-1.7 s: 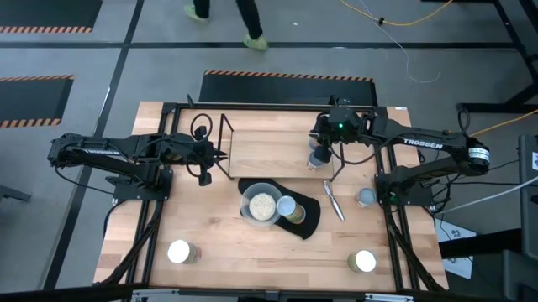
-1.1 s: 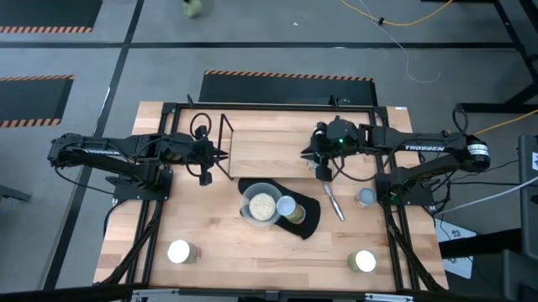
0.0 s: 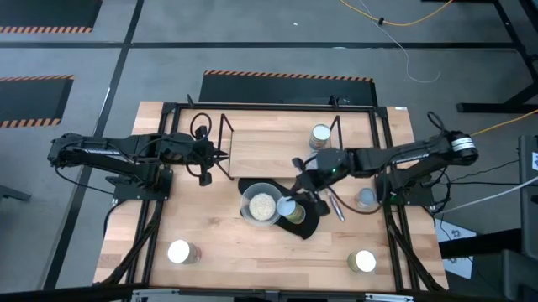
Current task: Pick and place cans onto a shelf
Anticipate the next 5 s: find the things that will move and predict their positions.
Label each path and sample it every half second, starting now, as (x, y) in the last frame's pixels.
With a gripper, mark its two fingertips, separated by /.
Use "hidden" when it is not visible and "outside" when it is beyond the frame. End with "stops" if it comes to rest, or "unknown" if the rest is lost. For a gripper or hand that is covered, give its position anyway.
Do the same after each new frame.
tall green-label can: (291, 210) (291, 210) (291, 210) (291, 210) (293, 209) (294, 208) (295, 209) (292, 194) (290, 167) (292, 138) (295, 131)
robot's right gripper: (287, 201)/(285, 197) (288, 206)/(283, 193) (293, 215)/(286, 202) (297, 217)/(290, 207) (296, 212)/(293, 207) (298, 212)/(297, 211) (298, 214)/(298, 214) (297, 204)/(297, 204) (289, 172)/(289, 172) (293, 137)/(293, 137) (292, 134)/(292, 134)

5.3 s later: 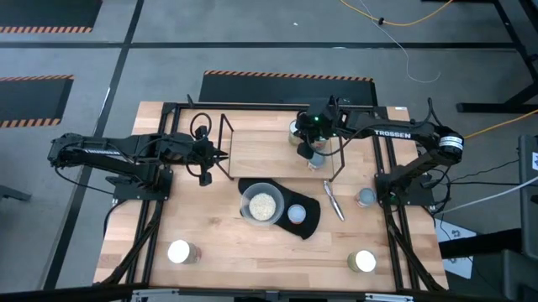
robot's right gripper: (294, 134)/(294, 134) (294, 136)/(295, 135) (295, 136)/(295, 135) (294, 137)/(295, 134) (302, 138)/(302, 135) (333, 174)/(334, 171) (355, 202)/(356, 199) (365, 203)/(366, 200) (363, 204)/(364, 201) stops

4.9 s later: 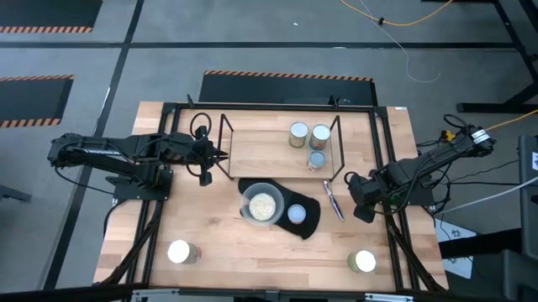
small orange and green can: hidden hidden hidden hidden hidden hidden hidden (314, 189) (309, 195) (304, 201) (301, 204)
robot's right gripper: (360, 204)/(361, 201) (359, 205)/(360, 202) (358, 202)/(359, 199) (360, 201)/(361, 198) (361, 200)/(361, 200) (356, 203)/(356, 203) (346, 200)/(346, 200) (323, 187)/(323, 187) (303, 165)/(303, 165) (299, 175)/(299, 174) (301, 189)/(300, 184)

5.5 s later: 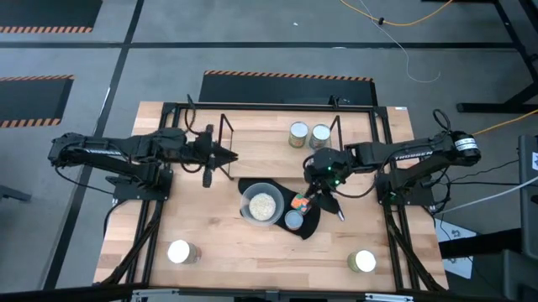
robot's left gripper: (238, 155)/(238, 157) (269, 169)/(268, 176) (293, 185)/(293, 191) (292, 195)/(292, 202) (291, 198)/(292, 204) (292, 198)/(292, 204) (292, 198)/(292, 204) (291, 202)/(291, 208) (295, 204)/(295, 209) (296, 205)/(296, 205) (296, 204)/(296, 204)
robot's right gripper: (307, 207)/(305, 199) (320, 224)/(317, 215) (321, 223)/(320, 214) (316, 220)/(315, 211) (313, 216)/(313, 207) (310, 213)/(310, 204) (308, 213)/(308, 205) (305, 214)/(306, 205) (305, 214)/(305, 205) (304, 214)/(305, 206) (308, 216)/(308, 208)

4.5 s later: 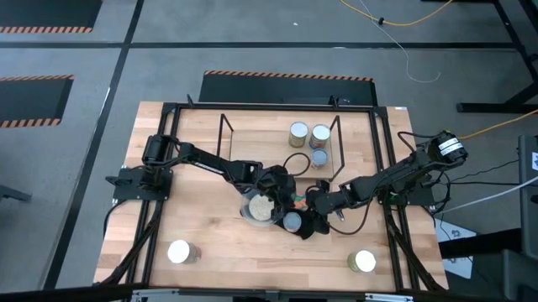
small orange and green can: (298, 202) (301, 200) (300, 193) (281, 166) hidden hidden hidden hidden hidden hidden (278, 165)
robot's left gripper: (296, 205)/(296, 205) (296, 204)/(296, 204) (294, 197)/(294, 197) (275, 167)/(275, 167) (253, 162)/(253, 162) (252, 162)/(252, 164) (259, 161)/(257, 165) (262, 164)/(261, 169) (266, 166)/(265, 170) (268, 166)/(268, 167) (275, 164)/(275, 165)
robot's right gripper: (304, 214)/(305, 206) (308, 216)/(308, 208) (315, 211)/(315, 202) (319, 207)/(317, 197) (317, 204)/(316, 195) (316, 202)/(315, 192) (315, 199)/(314, 189) (313, 194)/(313, 185) stops

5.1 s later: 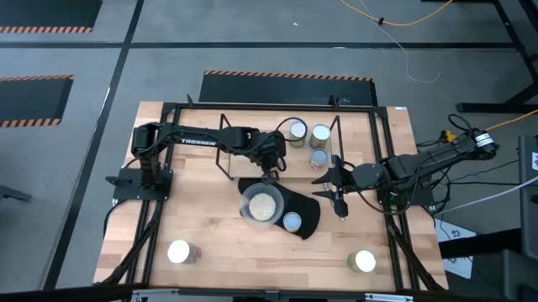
small orange and green can: (278, 165) (279, 166) (280, 168) (280, 168) (280, 168) (280, 168) (280, 167) (282, 165) (286, 158) stops
robot's left gripper: (277, 164)/(277, 164) (282, 161)/(282, 163) (281, 158)/(282, 162) (259, 147)/(259, 151) (255, 167)/(254, 172) (257, 184)/(257, 188) stops
robot's right gripper: (312, 193)/(312, 184) (312, 193)/(312, 184) (309, 193)/(309, 183) (295, 183)/(294, 173) (286, 176)/(285, 166) (287, 174)/(286, 165) (286, 176)/(284, 167) (283, 173)/(283, 170) (280, 157)/(281, 156) stops

